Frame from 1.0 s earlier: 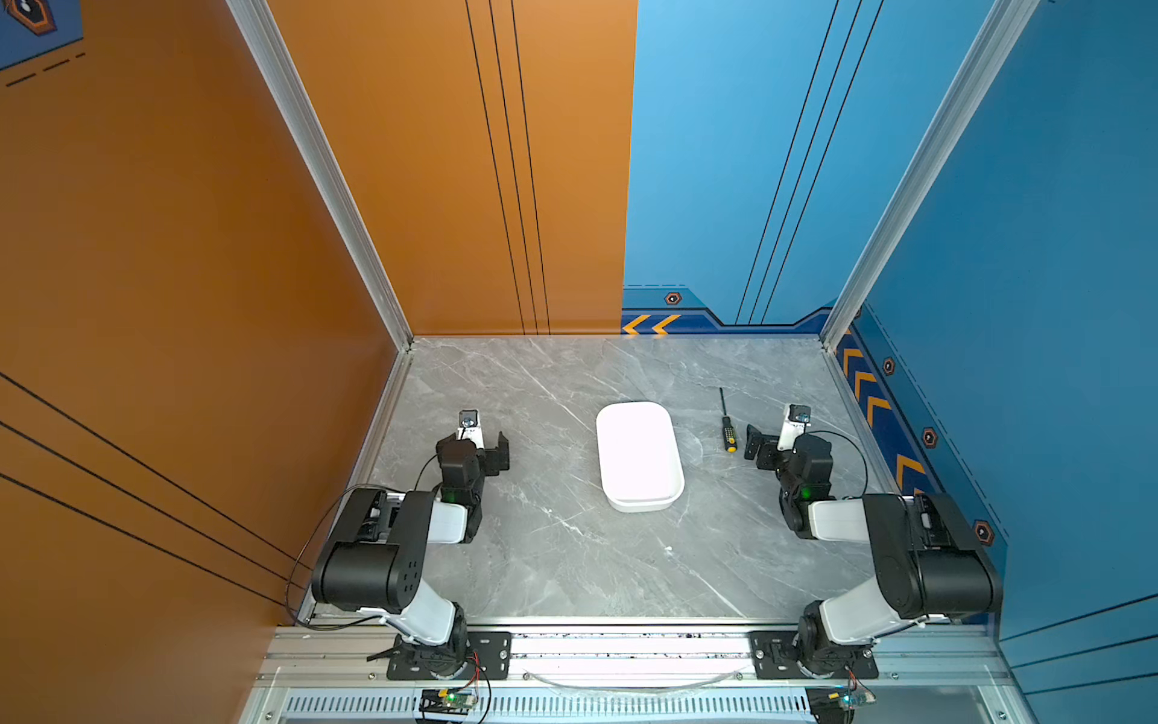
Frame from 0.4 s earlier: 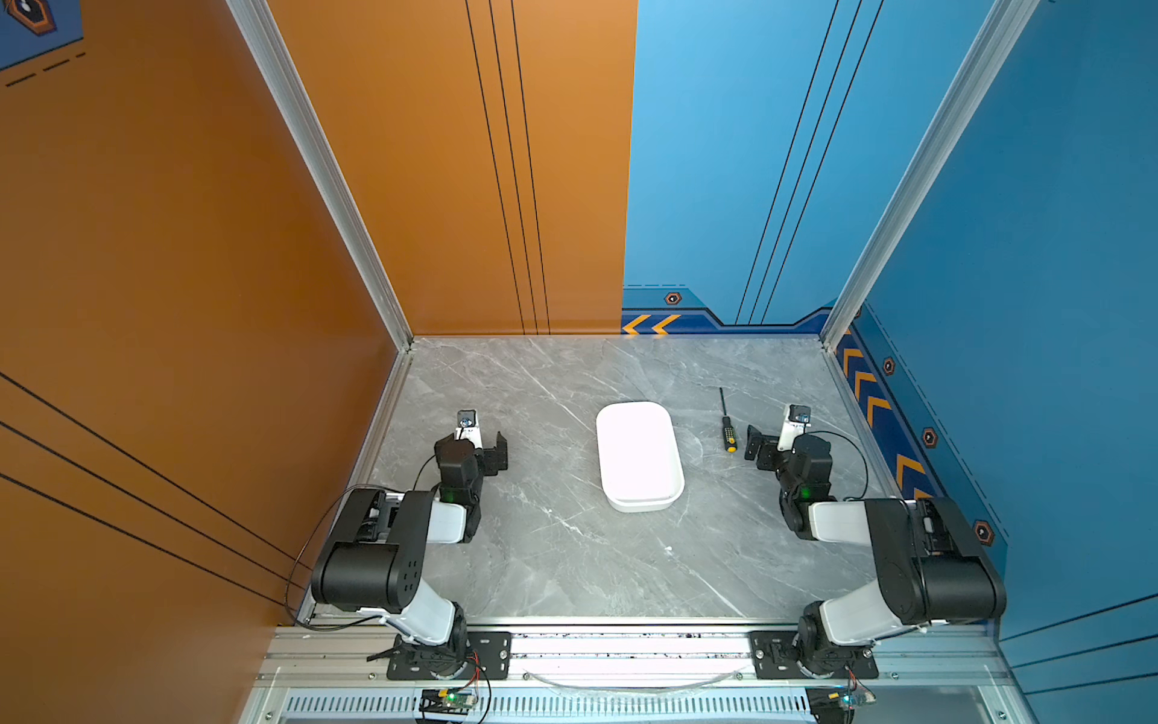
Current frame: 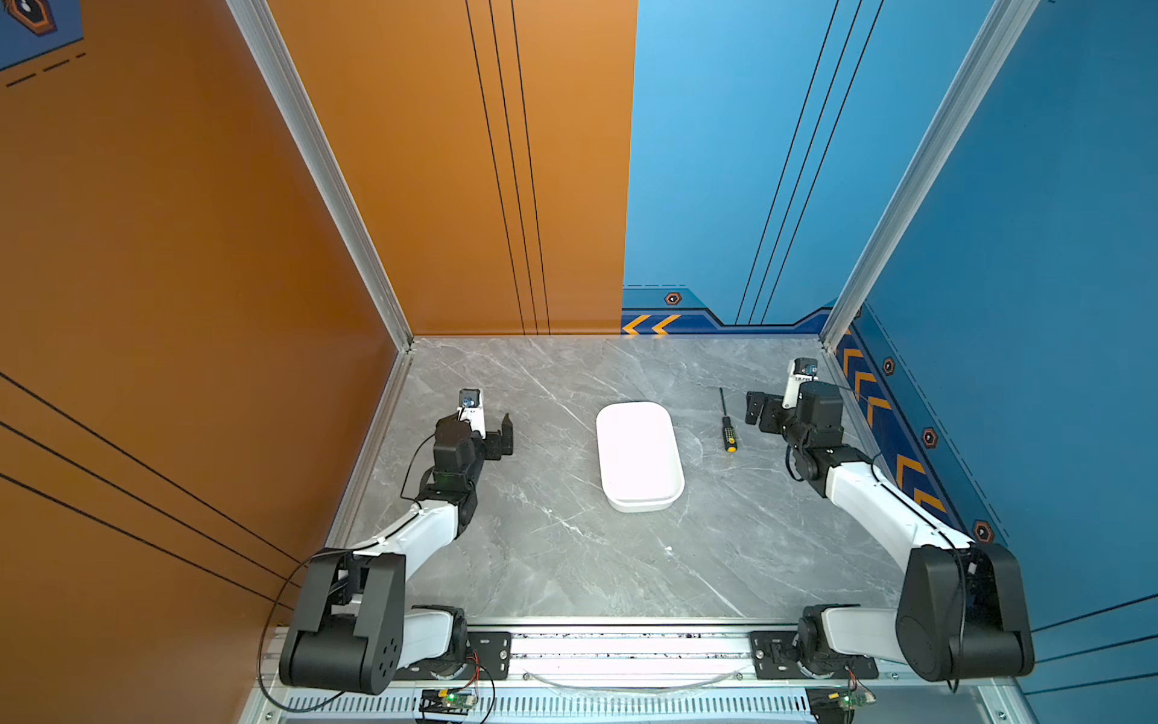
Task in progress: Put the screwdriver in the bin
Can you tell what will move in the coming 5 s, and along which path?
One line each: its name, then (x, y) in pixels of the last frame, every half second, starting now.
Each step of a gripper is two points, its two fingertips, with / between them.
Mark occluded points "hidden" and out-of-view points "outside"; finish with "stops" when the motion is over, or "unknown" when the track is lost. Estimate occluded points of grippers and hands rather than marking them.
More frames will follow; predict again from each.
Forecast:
black and yellow screwdriver: (727, 422) (727, 422) (727, 422) (727, 422) (727, 422) (727, 422) (677, 412) (647, 451) (640, 458) stops
left gripper: (508, 414)/(461, 416) (566, 425)/(532, 411) (583, 438)/(548, 425) (594, 454)/(563, 440) (598, 451)/(568, 437) (596, 448)/(563, 433) (586, 447)/(554, 434) stops
right gripper: (749, 393)/(796, 396) (715, 431)/(742, 427) (709, 433)/(744, 429) (716, 434)/(739, 431) (720, 434)/(735, 432) (722, 436)/(735, 434) (673, 433)/(687, 430) (644, 469)/(658, 466) (635, 476)/(649, 474) (630, 473)/(645, 471) (625, 471)/(648, 469)

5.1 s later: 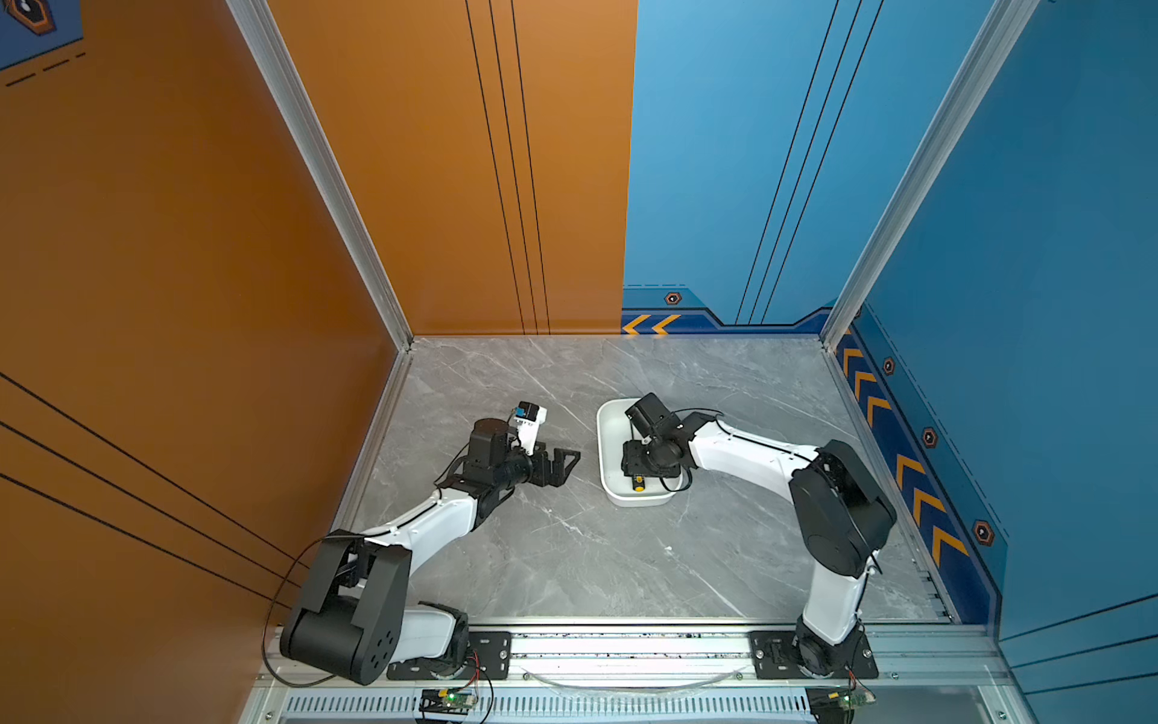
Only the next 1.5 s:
left gripper: (581, 454)/(548, 440) (519, 425)/(476, 424) (505, 437)/(462, 435) (503, 433)/(458, 434)
right gripper: (624, 471)/(650, 469) (753, 411)/(798, 414) (764, 440)/(804, 446) (755, 436)/(796, 440)

